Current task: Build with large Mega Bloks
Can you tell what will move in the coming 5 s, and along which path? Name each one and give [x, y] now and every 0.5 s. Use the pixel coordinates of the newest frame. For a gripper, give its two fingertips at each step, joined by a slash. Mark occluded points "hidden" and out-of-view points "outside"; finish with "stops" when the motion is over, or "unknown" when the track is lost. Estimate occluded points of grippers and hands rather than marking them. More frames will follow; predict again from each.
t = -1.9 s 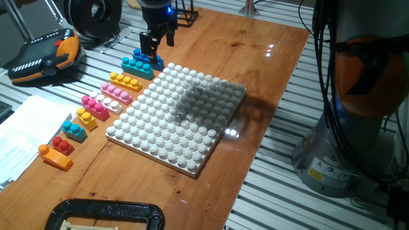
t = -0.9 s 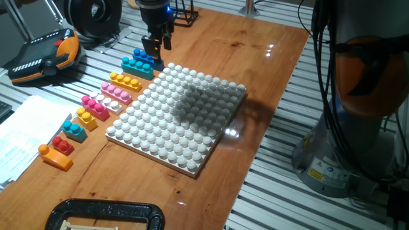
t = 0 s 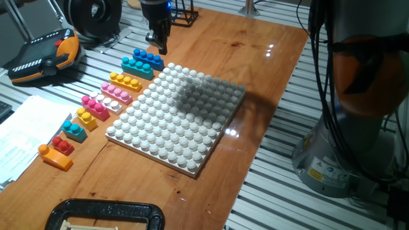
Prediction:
gripper: [166, 50]/[166, 50] [166, 50]/[166, 50] [167, 53]/[167, 53] [167, 53]/[167, 53] [167, 52]/[167, 52] [167, 52]/[167, 52] [166, 52]/[166, 52] [164, 48]/[164, 48] [158, 40]/[158, 40] [151, 38]/[151, 38] [147, 40]/[149, 39]

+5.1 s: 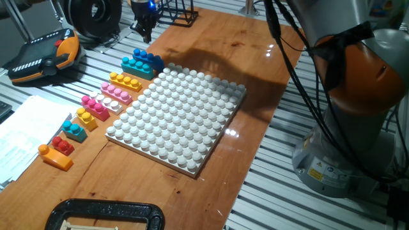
gripper: [147, 40]/[149, 39] [145, 44]/[149, 40] [145, 49]/[150, 44] [144, 53]/[151, 47] [144, 54]/[152, 47] [144, 52]/[152, 45] [145, 52]/[152, 45] [144, 52]/[152, 45] [143, 55]/[151, 48] [143, 56]/[151, 50] [144, 56]/[149, 52]

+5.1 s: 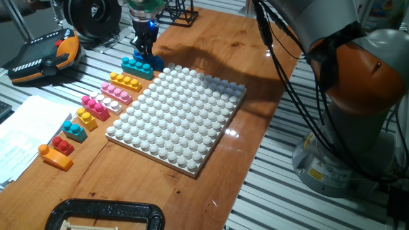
blue four-stud block: [148, 61] [150, 58] [152, 54] [153, 50] [159, 54] [166, 60] [168, 62] [168, 62] [169, 61] [172, 63] [178, 66]
gripper: [144, 55]/[149, 52] [145, 52]/[149, 49] [146, 46]/[150, 43] [151, 44]/[155, 41] [159, 49]/[163, 46] [165, 55]/[169, 52] [166, 56]/[170, 52] [167, 54]/[171, 51] [167, 54]/[170, 51] [170, 55]/[174, 51] [176, 60]/[180, 57]

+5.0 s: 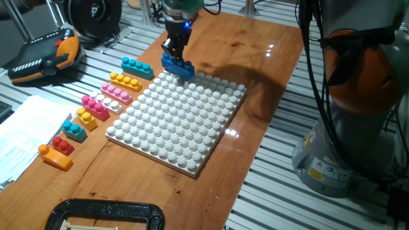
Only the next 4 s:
blue four-stud block: [178, 66] [180, 70] [182, 71] [183, 73] [185, 74] stops
gripper: [175, 59]/[179, 56] [178, 63]/[182, 59] [180, 64]/[184, 61] [181, 67]/[185, 64] [183, 69]/[186, 65] [182, 71]/[186, 68] [182, 72]/[186, 69] stops

